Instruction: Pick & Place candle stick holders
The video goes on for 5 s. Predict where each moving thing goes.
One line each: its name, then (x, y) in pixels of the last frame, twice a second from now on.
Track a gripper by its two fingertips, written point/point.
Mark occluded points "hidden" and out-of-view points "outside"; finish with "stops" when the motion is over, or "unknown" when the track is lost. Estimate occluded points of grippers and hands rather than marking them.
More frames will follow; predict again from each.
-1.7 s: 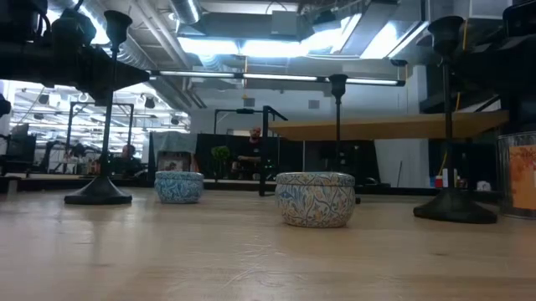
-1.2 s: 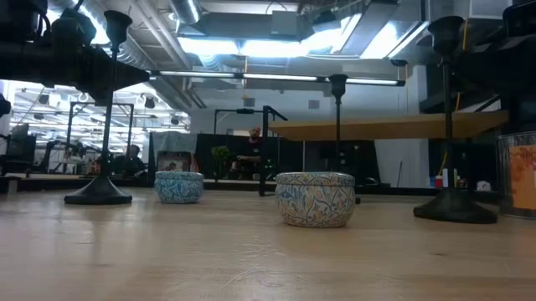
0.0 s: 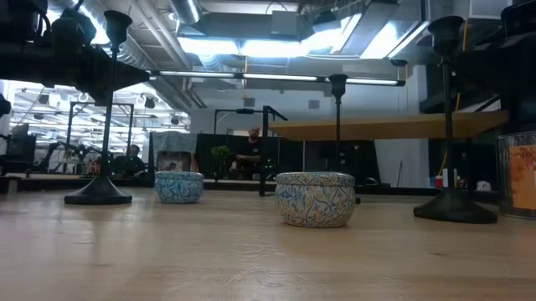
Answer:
black candlestick holder: (451, 120) (451, 120) (451, 120) (451, 120) (451, 120) (451, 120) (451, 120) (453, 119) (453, 103) (434, 59) (410, 15)
robot's right gripper: (451, 71)/(443, 73) (473, 17)/(463, 21) (486, 12)/(475, 16) (494, 3)/(460, 20) (471, 84)/(437, 96) (462, 109)/(428, 119) (458, 92)/(421, 104) (445, 94)/(420, 99) (437, 79)/(435, 79) (427, 20)/(425, 21) outside

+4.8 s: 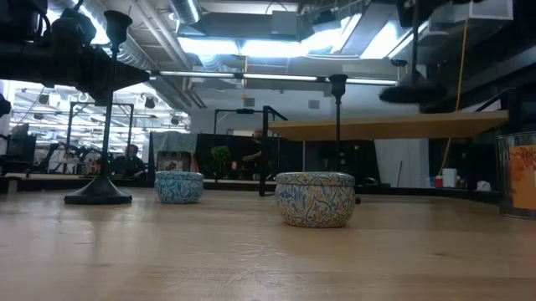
black candlestick holder: (415, 25) (402, 0) (415, 20) (429, 41) (442, 61) (434, 73) (440, 73) (441, 75) (442, 77) (447, 77) (447, 77)
robot's right gripper: outside outside (405, 1)/(404, 2) (414, 34)/(413, 35) (428, 54)/(429, 55) (420, 70)/(421, 70) (433, 68)/(434, 69) (432, 70)/(433, 71) (426, 75)/(429, 75) (431, 74)/(443, 75) (451, 69)/(461, 78)

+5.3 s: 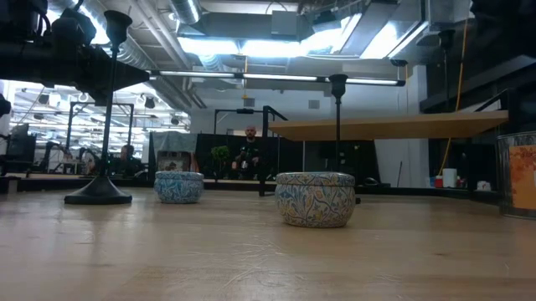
black candlestick holder: (338, 140) (338, 140) (338, 140) (338, 140) (338, 140) (338, 140) (340, 135) (354, 110) (368, 84) (391, 63) (428, 48)
robot's right gripper: (461, 75)/(471, 84) (449, 57)/(455, 72) (408, 57)/(404, 72) (368, 72)/(359, 82) (346, 115)/(343, 120) (331, 124)/(328, 127) (330, 125)/(328, 126) (329, 124)/(329, 125) (339, 86)/(338, 88) (382, 20)/(380, 22) (432, 3)/(431, 5)

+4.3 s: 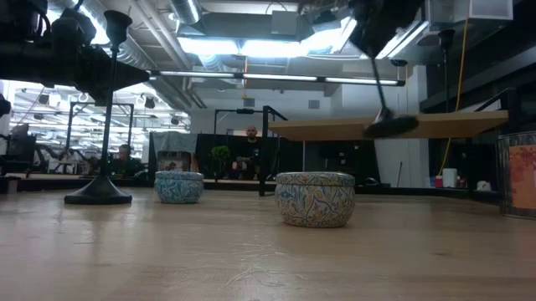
black candlestick holder: (377, 69) (413, 54) (449, 39) (465, 36) (464, 41) (462, 46) (460, 55) (459, 60) stops
robot's right gripper: (363, 49)/(361, 51) (412, 8)/(410, 10) (456, 11)/(455, 13) (464, 27)/(464, 28) (462, 30)/(462, 31) (460, 32)/(461, 33) (455, 56)/(456, 57) (451, 55)/(451, 56) stops

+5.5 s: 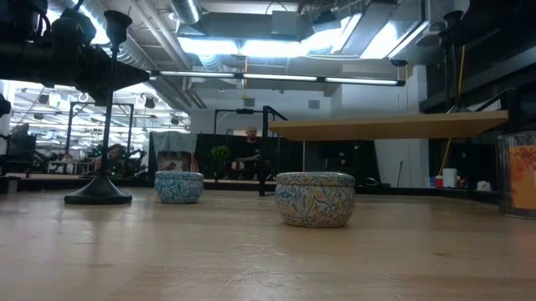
robot's right gripper: (449, 53)/(452, 58) (475, 64)/(479, 73) (503, 56)/(505, 73) (511, 46)/(510, 68) (510, 42)/(508, 65) (502, 36)/(493, 60) (477, 44)/(460, 71) (466, 10)/(425, 41) (497, 7)/(446, 32) outside outside

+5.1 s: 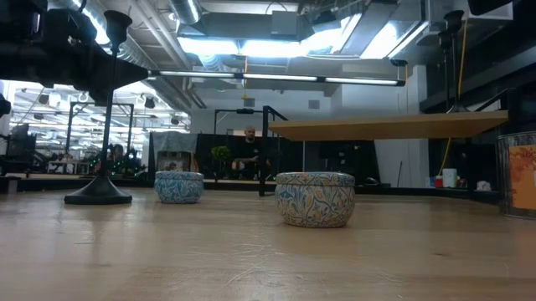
robot's left gripper: (148, 75)/(148, 74) (149, 60)/(148, 58) (143, 41)/(141, 37) (140, 70)/(131, 56) (137, 67)/(126, 54) (137, 71)/(132, 66) (121, 56)/(121, 55) (104, 89)/(104, 89) (118, 89)/(115, 87) (119, 94)/(111, 86) (105, 102)/(100, 96)
robot's right gripper: outside outside outside outside outside/(493, 5) outside/(494, 11) outside/(485, 14) outside/(484, 16) outside/(484, 18) stops

